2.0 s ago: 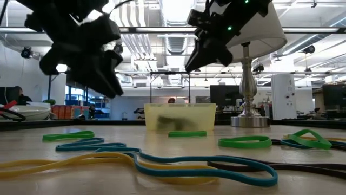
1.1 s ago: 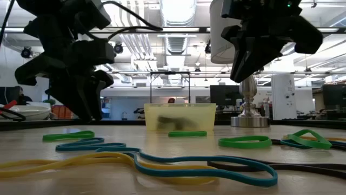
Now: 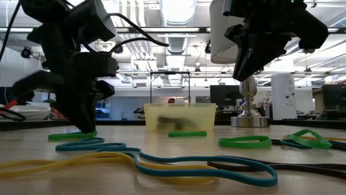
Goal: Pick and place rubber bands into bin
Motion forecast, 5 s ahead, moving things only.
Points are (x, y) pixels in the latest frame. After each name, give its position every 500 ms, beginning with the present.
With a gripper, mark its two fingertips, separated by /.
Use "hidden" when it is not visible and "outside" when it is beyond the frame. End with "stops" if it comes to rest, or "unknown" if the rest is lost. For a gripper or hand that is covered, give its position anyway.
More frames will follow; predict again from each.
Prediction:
green rubber band: (73, 135) (130, 109) (162, 79) (165, 86) (174, 100) (178, 122) stops
robot's left gripper: (94, 133)/(94, 133) (140, 98)/(140, 98) (165, 71)/(165, 71) (167, 79)/(167, 79) (176, 92)/(176, 92) (176, 90)/(178, 92) (167, 89)/(167, 91) (136, 80)/(134, 82) (119, 70)/(117, 70) stops
robot's right gripper: (239, 80)/(236, 79) (239, 80)/(236, 79) (239, 80)/(236, 79) (238, 80)/(235, 79) (238, 80)/(236, 79) (239, 81)/(236, 80) (213, 66)/(211, 65) (196, 99)/(193, 97) (198, 126)/(196, 124) (204, 132)/(202, 130) (202, 133)/(199, 131)

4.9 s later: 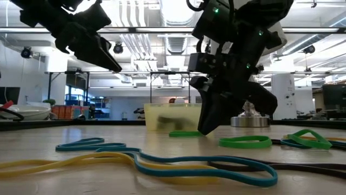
green rubber band: (187, 134) (187, 134) (187, 134) (187, 134) (187, 133) (187, 130) (186, 125) (180, 103) (177, 91) (182, 100) (187, 113)
robot's left gripper: (120, 69)/(117, 68) (120, 69)/(118, 68) (120, 69)/(118, 68) (120, 69)/(118, 69) (120, 69)/(118, 69) (120, 69)/(118, 69) (120, 69)/(118, 69) (120, 69)/(117, 69) (120, 70)/(117, 69) (120, 70)/(117, 69) (116, 78)/(112, 77)
robot's right gripper: (203, 134)/(200, 132) (196, 130)/(194, 128) (200, 134)/(197, 132) (198, 134)/(196, 132) (200, 136)/(197, 135) (199, 136)/(199, 136) (188, 120)/(188, 120) (182, 99)/(182, 99) (178, 81)/(178, 81) (191, 100)/(191, 100) (191, 96)/(190, 93)

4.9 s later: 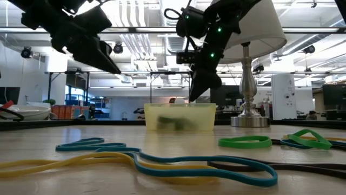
green rubber band: (187, 110) (185, 124) stops
blue rubber band: (90, 145) (90, 145) (90, 145) (90, 145) (90, 144) (96, 142) (117, 130) (145, 107) (168, 88) (174, 88) (174, 103)
robot's left gripper: (118, 73)/(115, 72) (108, 113)/(101, 112) (111, 128)/(102, 128) (107, 139)/(98, 139) (98, 143)/(91, 144) (102, 142)/(101, 142) (132, 110)/(132, 110) (154, 81)/(154, 81) (169, 57)/(169, 57) (171, 59)/(171, 59) (172, 79)/(172, 79)
robot's right gripper: (191, 100)/(190, 98) (200, 62)/(198, 61) (219, 36)/(215, 36) (231, 55)/(227, 54) (233, 60)/(230, 59) (237, 66)/(233, 66) (232, 64)/(229, 63) (228, 65)/(226, 64) (230, 69)/(227, 68) stops

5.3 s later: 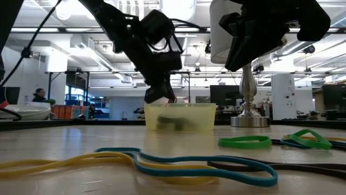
blue rubber band: (172, 114) (172, 121) stops
green rubber band: (245, 142) (245, 142) (245, 142) (245, 142) (245, 142) (245, 142) (245, 142) (245, 139) (199, 87) (179, 74) (186, 96)
robot's left gripper: (171, 98)/(171, 98) (171, 98)/(171, 101) (166, 98)/(166, 102) (143, 95)/(142, 98) (122, 58)/(121, 60) (117, 45)/(116, 46) stops
robot's right gripper: (231, 70)/(228, 69) (231, 70)/(228, 69) (239, 85)/(235, 85) (244, 95)/(240, 95) (248, 129)/(243, 128) (243, 140)/(239, 138) (243, 147)/(240, 146) (235, 134)/(235, 134) (193, 75)/(193, 75) (181, 64)/(181, 64) (185, 84)/(185, 84)

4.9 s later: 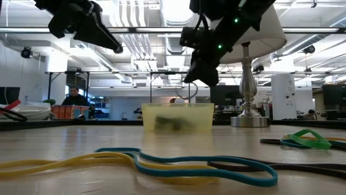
green rubber band: (187, 89) (182, 121) stops
twisted green rubber band: (310, 139) (310, 139) (310, 139) (310, 139) (310, 139) (310, 139) (310, 139) (315, 141) (314, 139) (268, 116) (217, 105)
yellow rubber band: (319, 139) (319, 139) (319, 139) (319, 139) (319, 139) (319, 139) (319, 139) (319, 139) (312, 136) (269, 117) (224, 110)
robot's left gripper: (118, 45)/(117, 46) (118, 45)/(117, 47) (118, 45)/(117, 47) (117, 50)/(114, 51) (129, 60)/(126, 61) stops
robot's right gripper: (185, 82)/(185, 82) (179, 85)/(179, 85) (179, 86)/(179, 85) (182, 90)/(182, 88) (223, 99)/(220, 97) (281, 115)/(275, 114) (292, 126)/(286, 125) (301, 140)/(295, 139) (295, 137)/(295, 137) (271, 111)/(271, 111) (197, 76)/(197, 76)

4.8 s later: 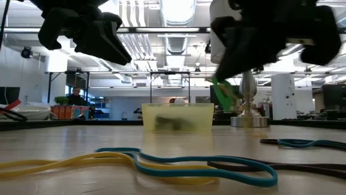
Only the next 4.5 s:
twisted green rubber band: (224, 94) (207, 121) (199, 138) (200, 138) (201, 138) (201, 139) (201, 139) (201, 139) (202, 141) (200, 138)
yellow rubber band: (231, 99) (212, 126) (206, 139) (206, 139) (206, 139) (206, 139) (206, 139) (206, 139) (203, 140) (202, 140)
robot's right gripper: (216, 81)/(216, 81) (198, 102)/(197, 101) (204, 112)/(196, 110) (194, 126)/(190, 123) (201, 131)/(197, 129) (201, 132)/(198, 130) (198, 130)/(196, 129) (199, 133)/(198, 132) (191, 152)/(189, 149) (190, 140)/(190, 140)

